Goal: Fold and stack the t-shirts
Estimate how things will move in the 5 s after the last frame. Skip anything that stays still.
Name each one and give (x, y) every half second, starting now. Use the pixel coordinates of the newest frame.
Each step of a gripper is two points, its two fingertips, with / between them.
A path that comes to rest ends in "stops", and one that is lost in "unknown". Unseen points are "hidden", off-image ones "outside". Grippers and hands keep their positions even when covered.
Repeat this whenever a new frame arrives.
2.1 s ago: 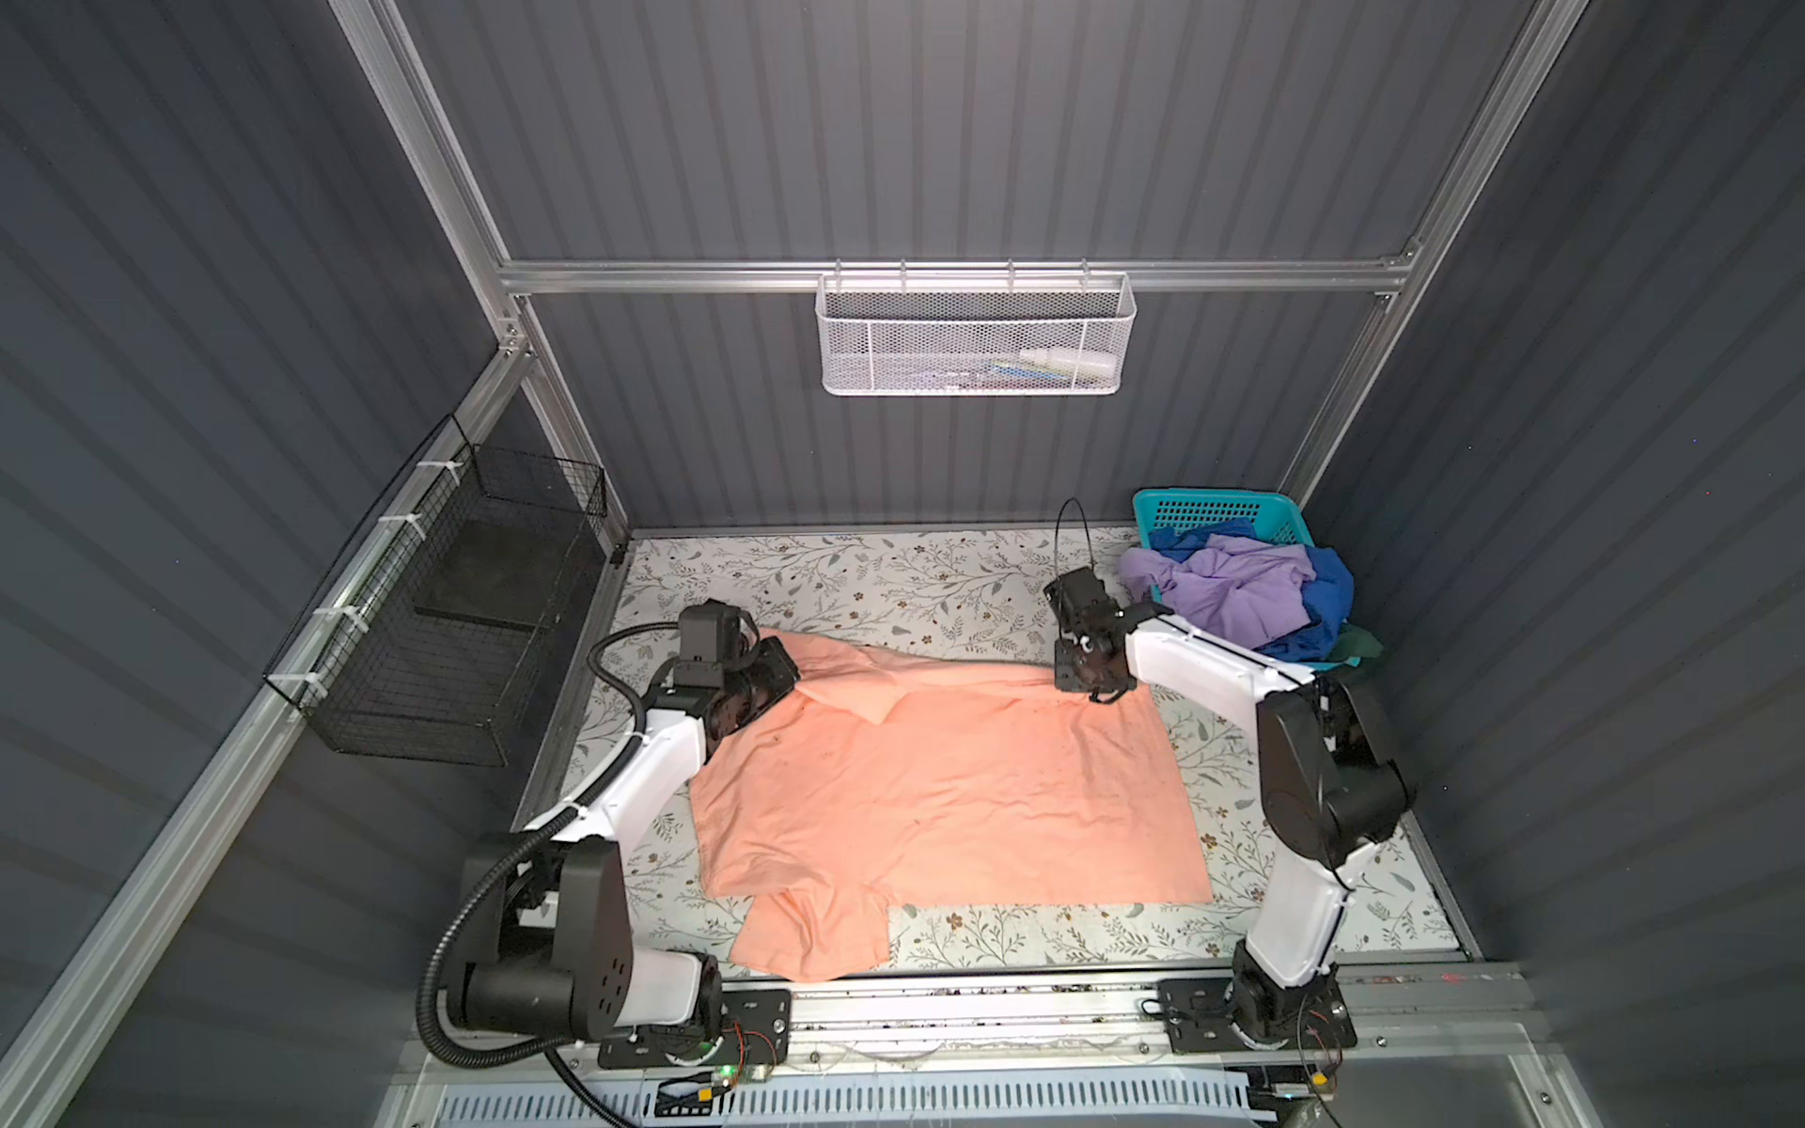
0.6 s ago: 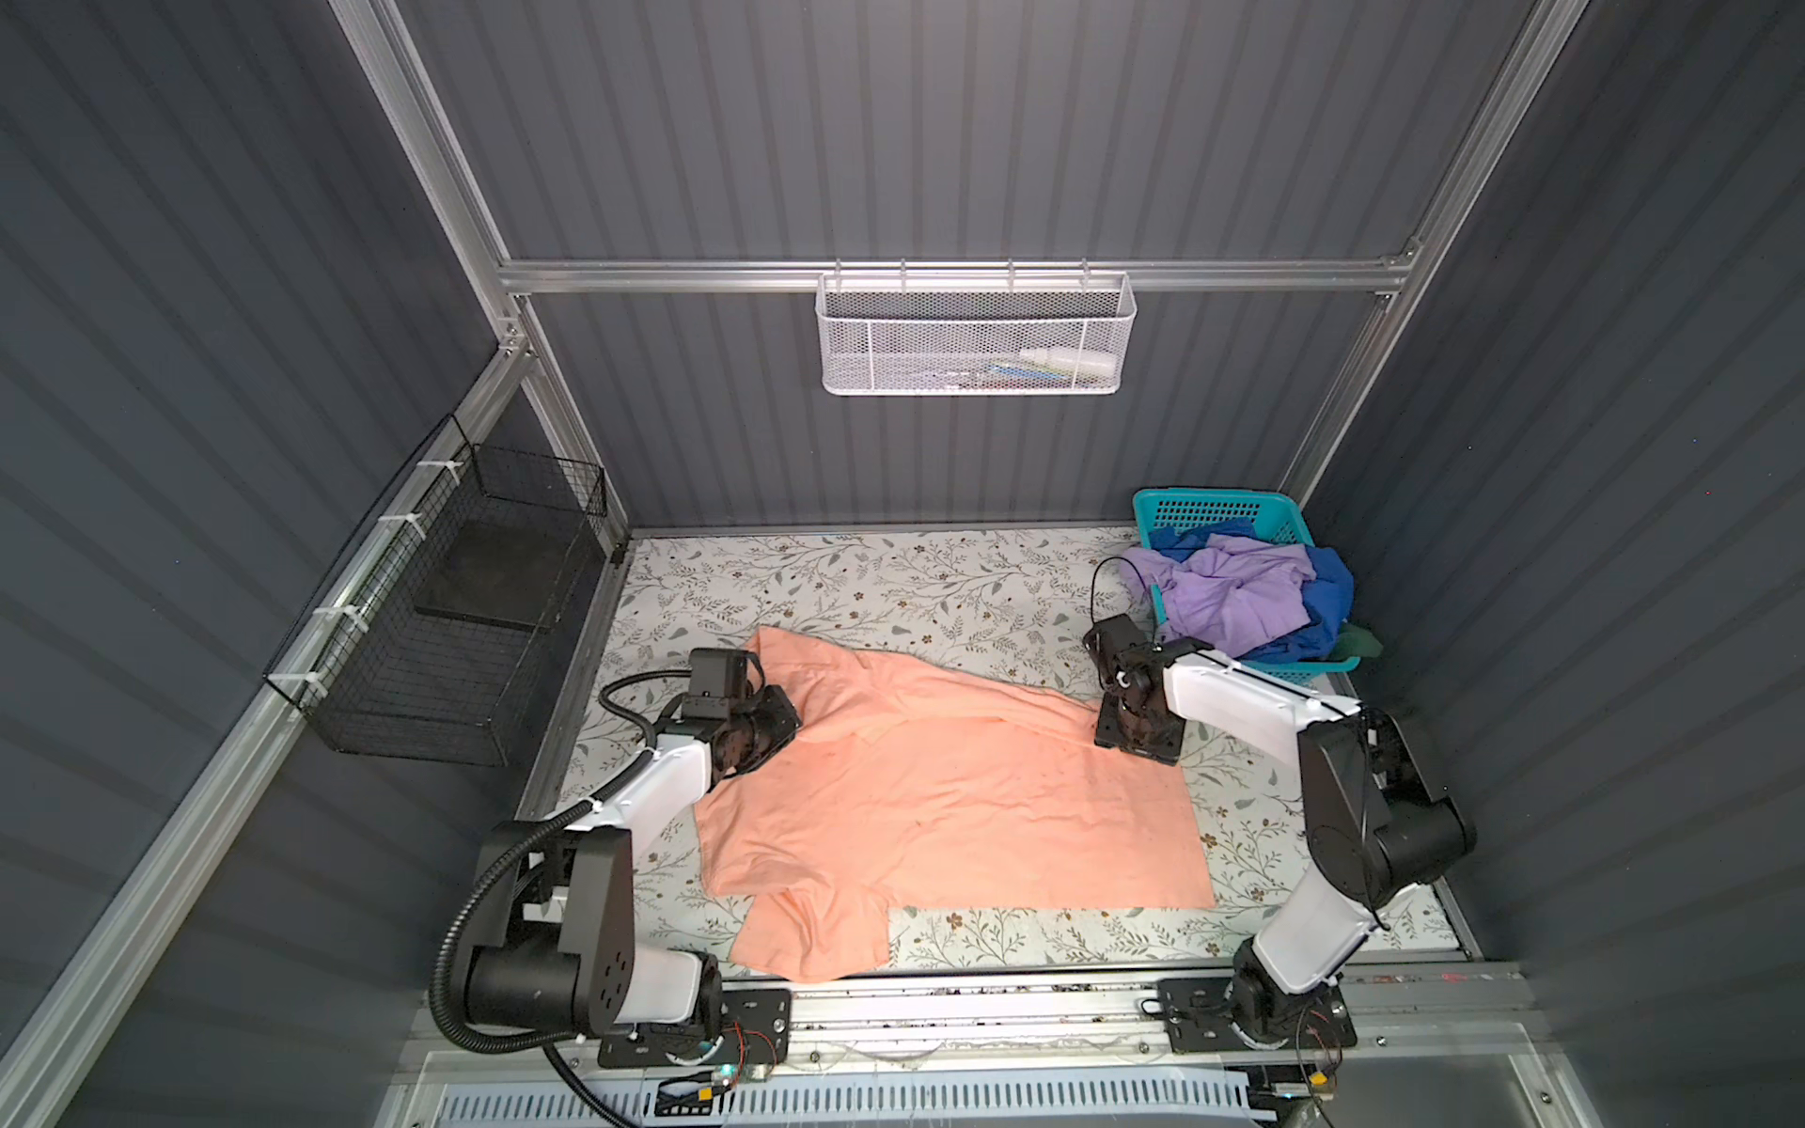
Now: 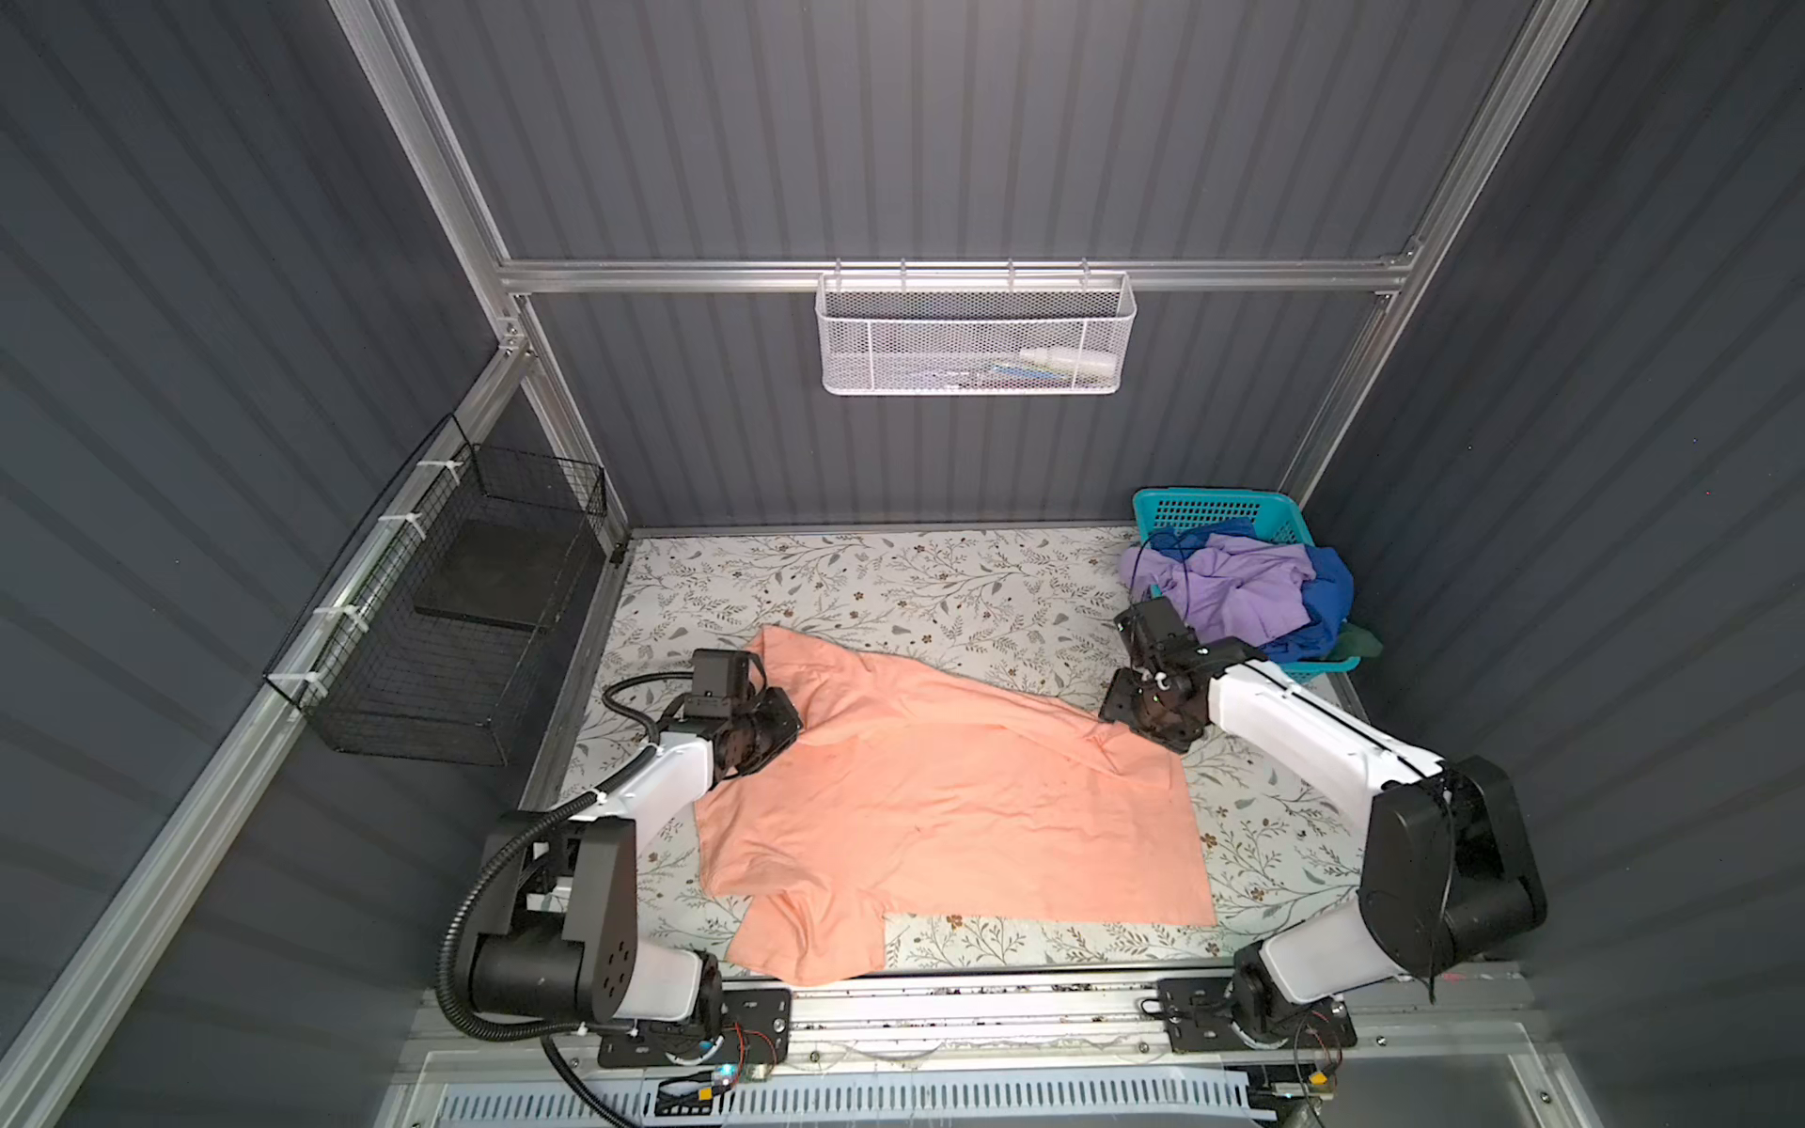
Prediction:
robot's left gripper: (795, 725)/(796, 725) (797, 724)/(798, 723) (798, 722)/(799, 721) (799, 723)/(801, 722) (799, 723)/(801, 722) (799, 722)/(801, 721) (799, 722)/(801, 721) (799, 716)/(801, 715) (795, 651)/(797, 650) (781, 599)/(783, 597) (778, 580)/(779, 579)
robot's right gripper: (1112, 710)/(1157, 730) (1110, 692)/(1154, 711) (1132, 720)/(1175, 743) (1128, 710)/(1168, 732) (1134, 708)/(1153, 719) (1129, 710)/(1150, 722) (1127, 712)/(1134, 716) (1131, 713)/(1132, 713) (1120, 635)/(1121, 636) (1119, 570)/(1120, 570) (1114, 570)/(1115, 570)

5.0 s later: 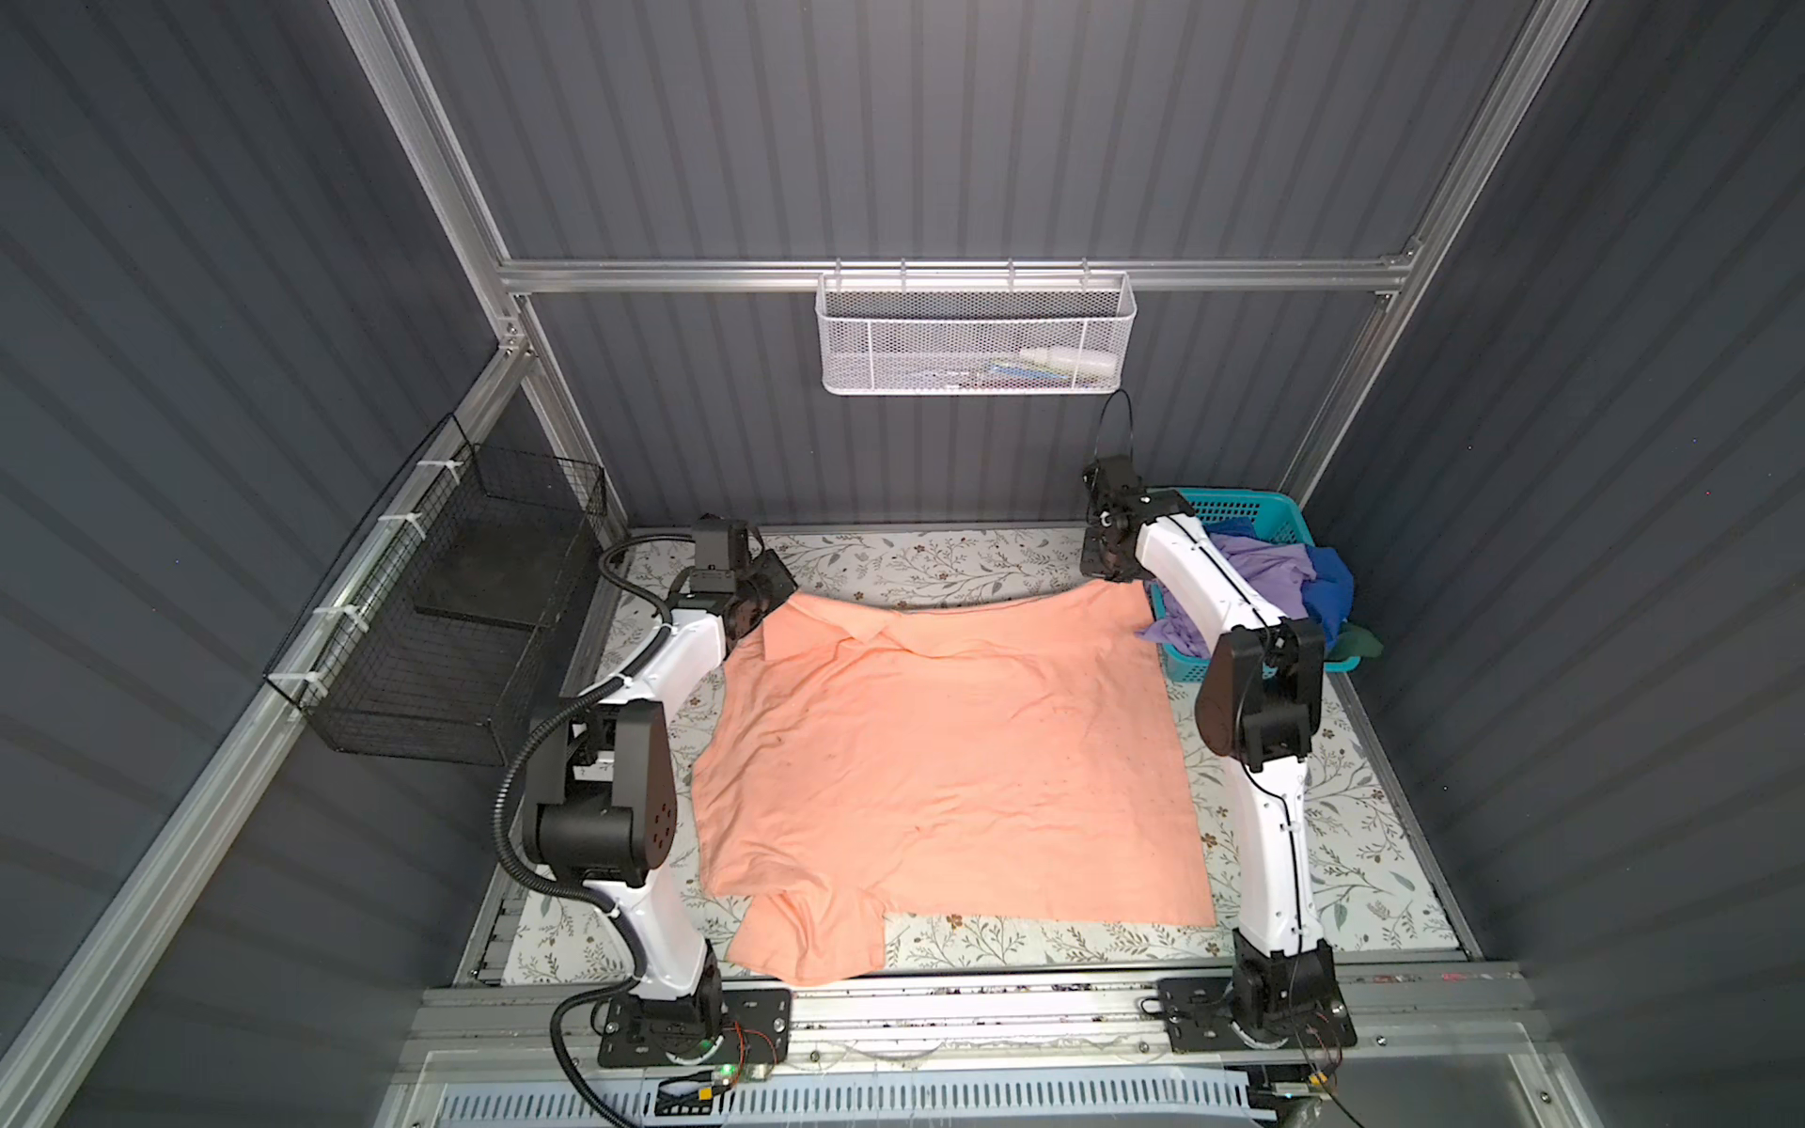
robot's left gripper: (778, 580)/(779, 579) (787, 620)/(788, 619) (789, 652)/(790, 651) (760, 673)/(780, 657) (809, 699)/(834, 682) (850, 714)/(872, 702) (866, 709)/(885, 700) stops
robot's right gripper: (1113, 570)/(1115, 570) (1133, 625)/(1135, 626) (1132, 649)/(1133, 649) (1110, 654)/(1143, 660) (1066, 681)/(1114, 695) (1072, 689)/(1129, 712) (1079, 702)/(1135, 727) stops

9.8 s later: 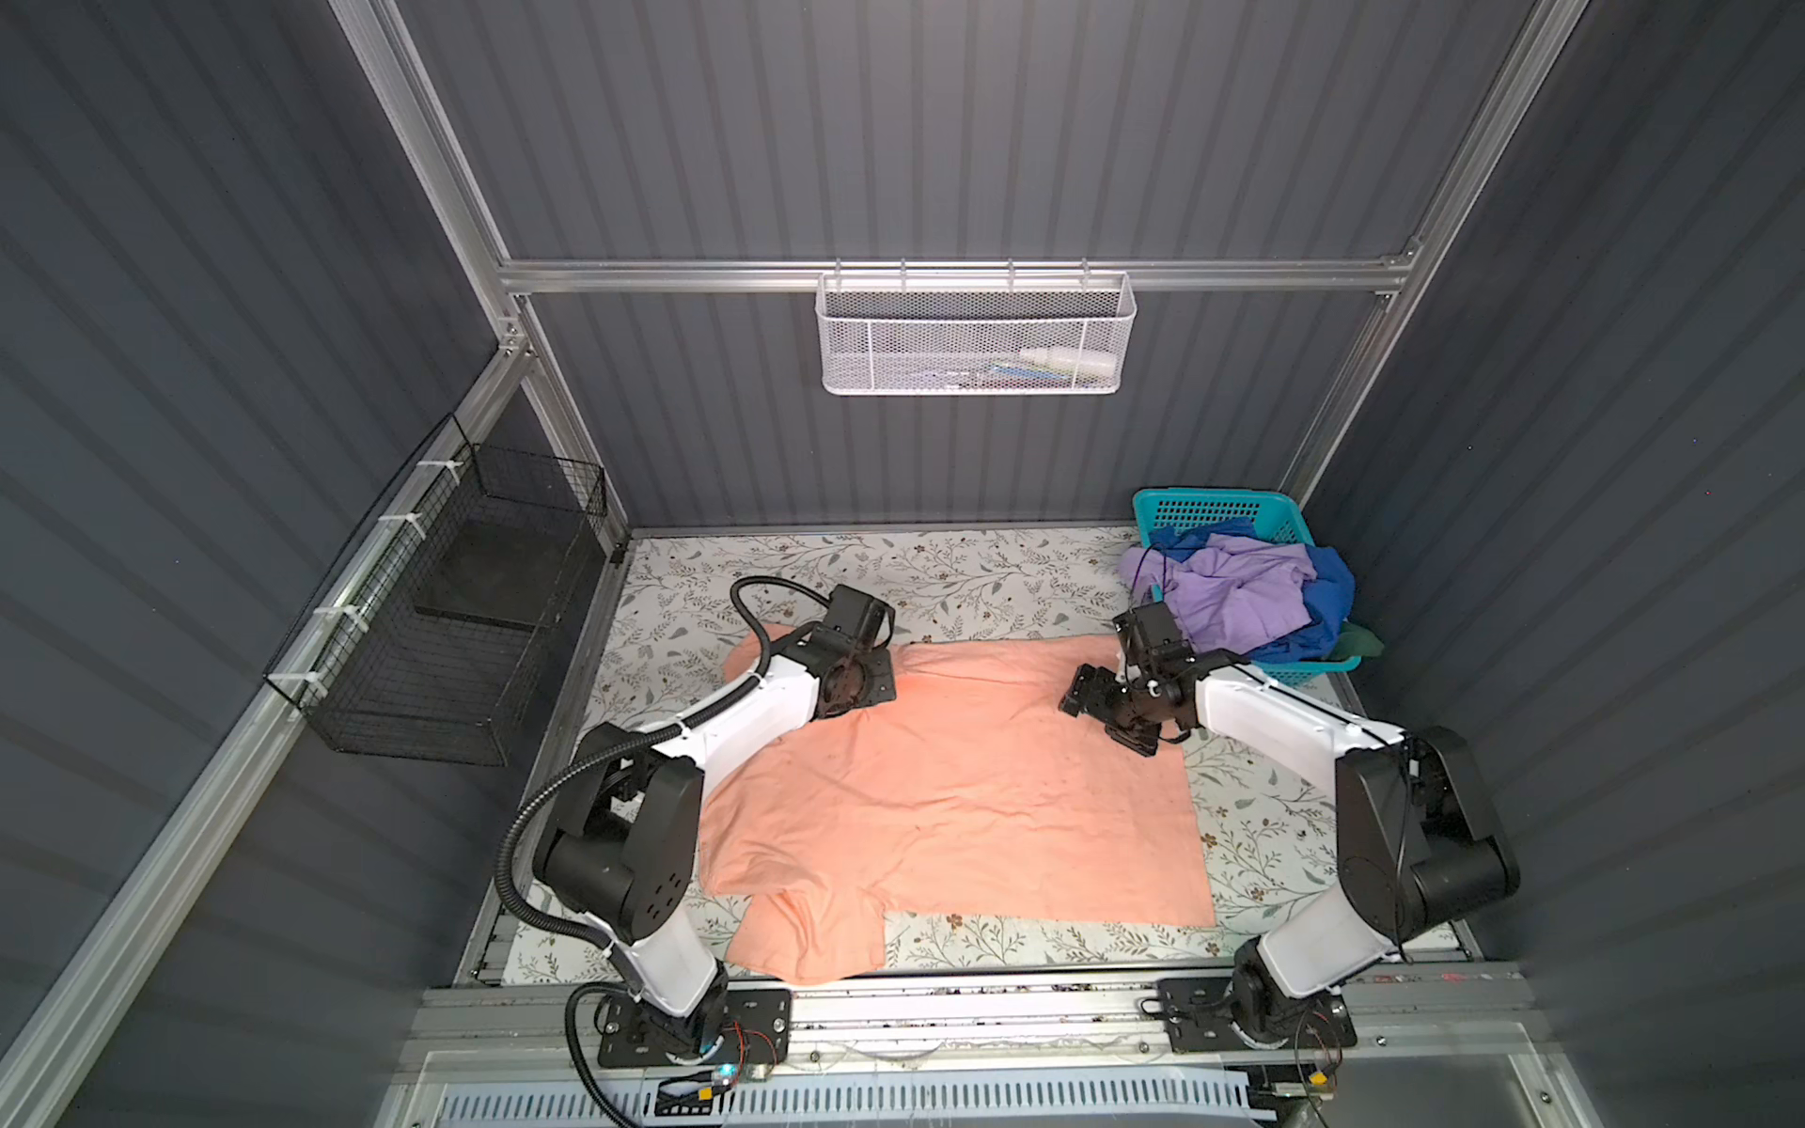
peach t-shirt: (945, 790) (945, 790) (945, 790) (945, 790) (945, 790) (945, 790) (945, 790) (945, 790) (941, 783) (925, 753) (912, 727)
robot's left gripper: (871, 685)/(873, 685) (892, 709)/(894, 709) (808, 691)/(834, 683) (788, 709)/(810, 699) (787, 720)/(809, 711) (797, 715)/(798, 715) (780, 717)/(781, 716) (752, 726)/(793, 707) (756, 703)/(793, 682) (748, 655)/(781, 632) (736, 634)/(766, 610)
robot's right gripper: (1060, 706)/(1110, 735) (1060, 707)/(1110, 735) (1058, 700)/(1108, 727) (1063, 693)/(1113, 720) (1065, 696)/(1116, 723) (1069, 696)/(1120, 724) (1073, 697)/(1126, 723) (1087, 709)/(1147, 727) (1044, 712)/(1101, 725) (1021, 651)/(1073, 663) (1009, 633)/(1059, 645)

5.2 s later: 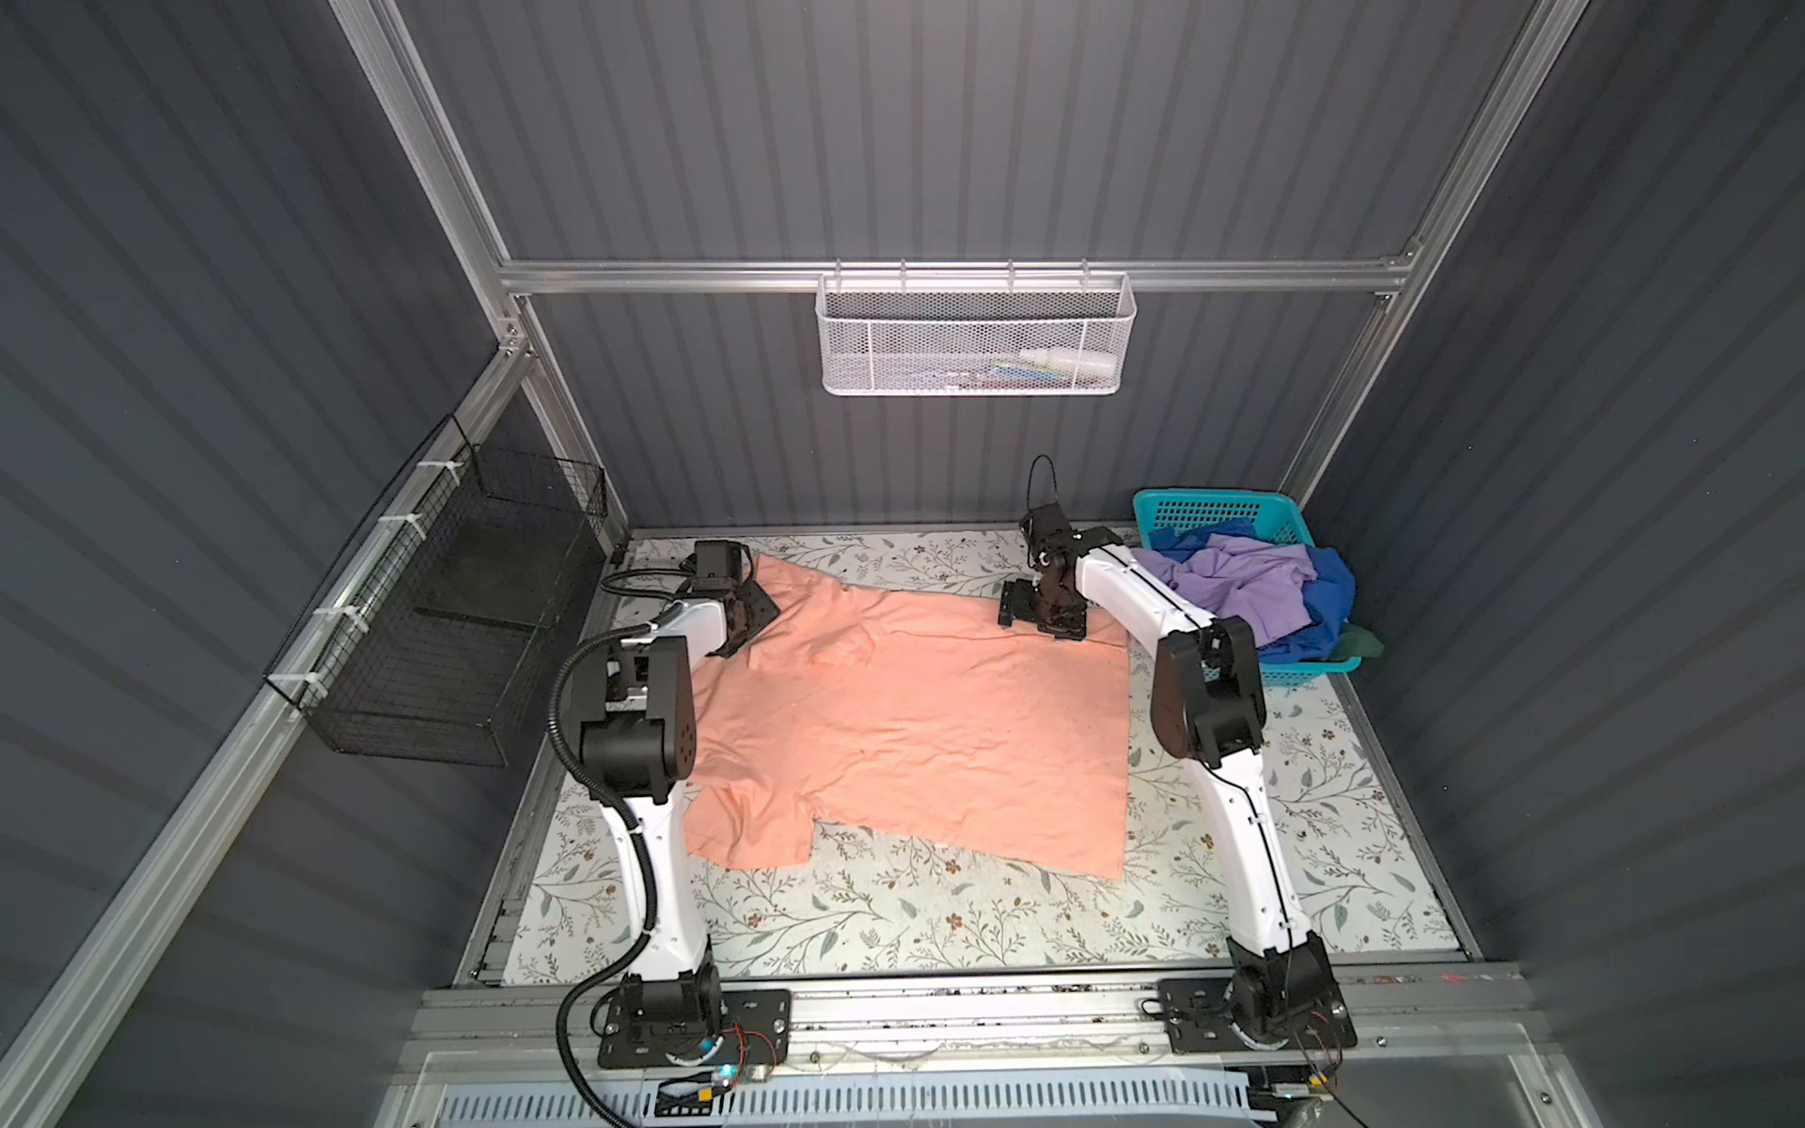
robot's left gripper: (734, 634)/(764, 608) (721, 659)/(769, 621) (688, 672)/(743, 629) (687, 720)/(749, 677) (709, 817)/(775, 776) (711, 847)/(770, 811) (726, 866)/(759, 844) (747, 845)/(749, 844) (757, 761)/(759, 760) (764, 735)/(765, 734) (762, 709)/(763, 709)
robot's right gripper: (1001, 625)/(1051, 635) (1024, 603)/(1072, 616) (1020, 627)/(1075, 640) (1042, 662)/(1109, 673) (1084, 804)/(1155, 826) (1102, 858)/(1159, 884) (1094, 857)/(1137, 877) (1101, 859)/(1118, 866) (1099, 831)/(1100, 832) (1098, 823)/(1100, 824) (1102, 806)/(1103, 807)

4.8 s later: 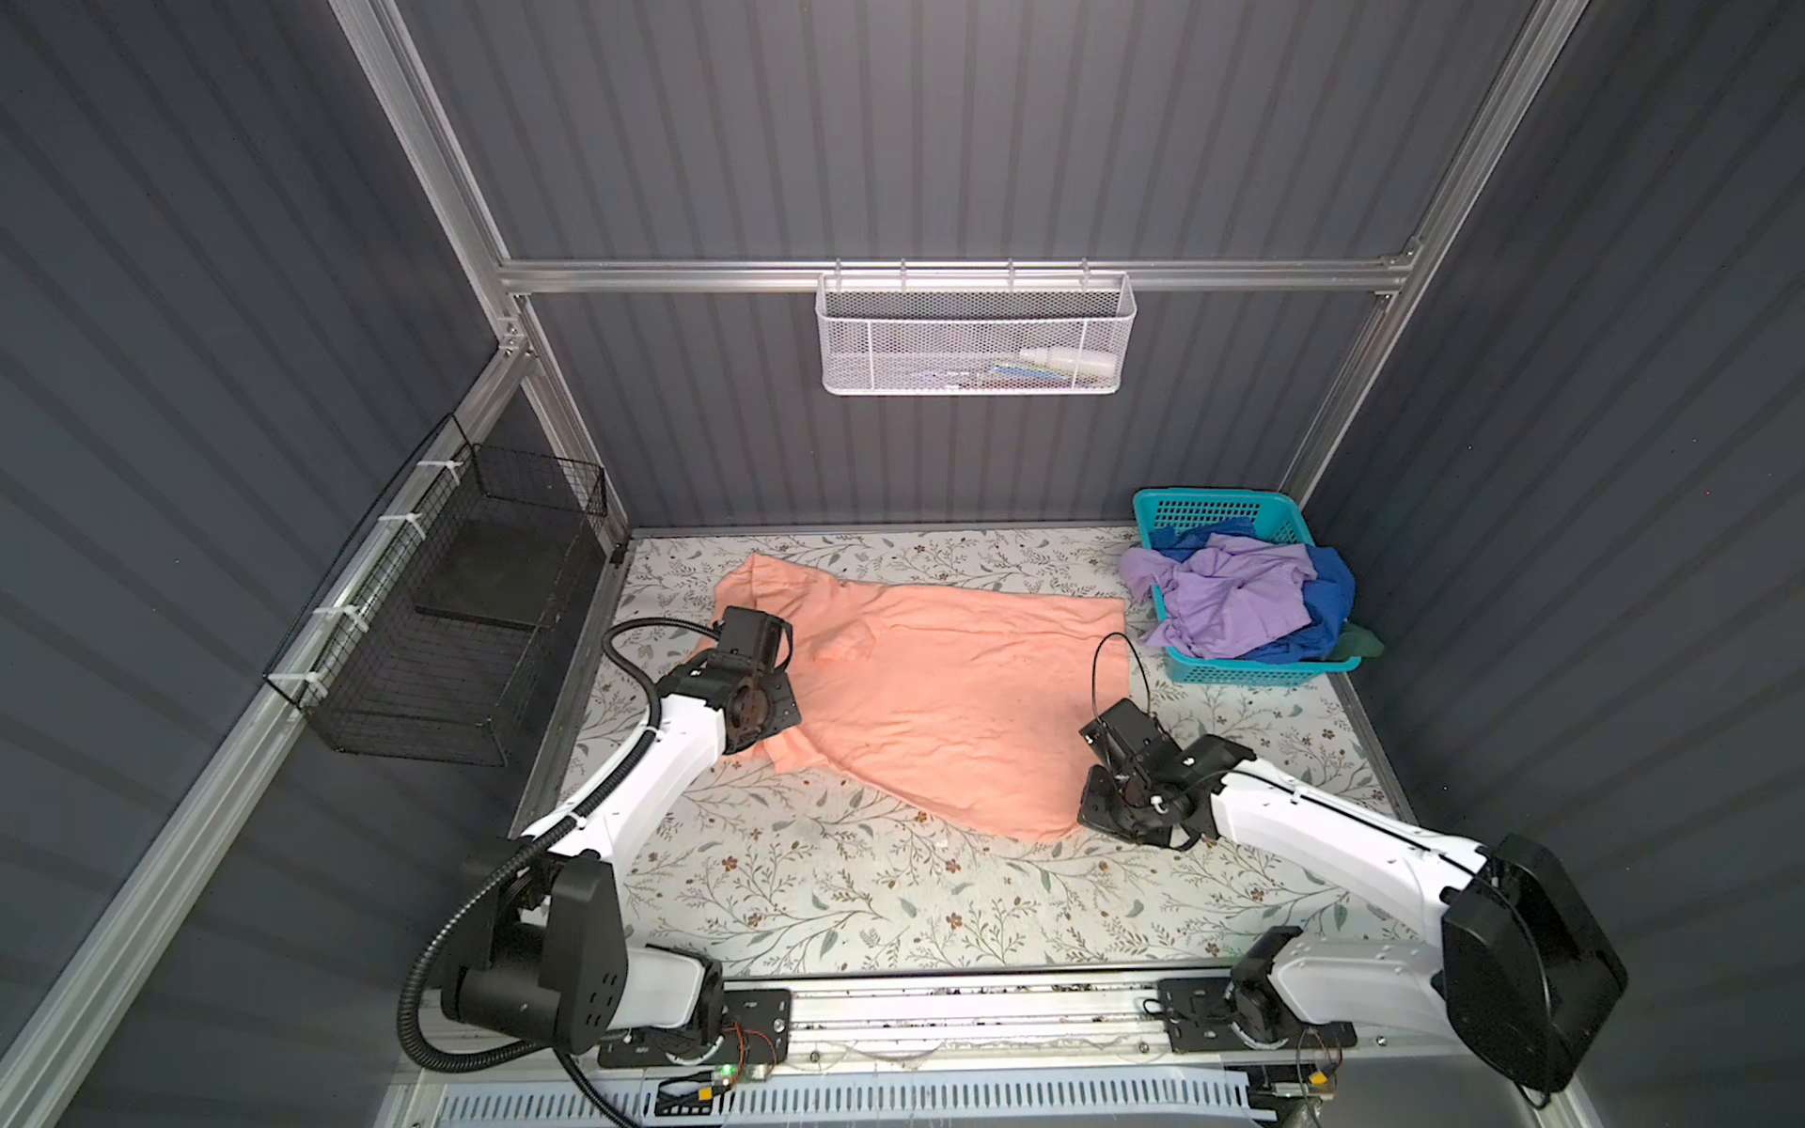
robot's left gripper: (765, 715)/(766, 715) (758, 693)/(760, 692) (765, 692)/(767, 692) (771, 674)/(773, 674) (774, 674)/(776, 673) (776, 673)/(778, 673) (773, 664)/(775, 663) (762, 662)/(764, 662) (741, 660)/(788, 642) (712, 667)/(756, 647) (730, 675)/(759, 660)
robot's right gripper: (1099, 817)/(1100, 817) (1107, 797)/(1108, 798) (1114, 772)/(1115, 773) (1112, 757)/(1113, 758) (1106, 745)/(1107, 746) (1106, 743)/(1107, 743) (1110, 736)/(1112, 736) (1113, 734)/(1114, 734) (1086, 710)/(1134, 723) (1080, 705)/(1147, 727) (1087, 733)/(1154, 757)

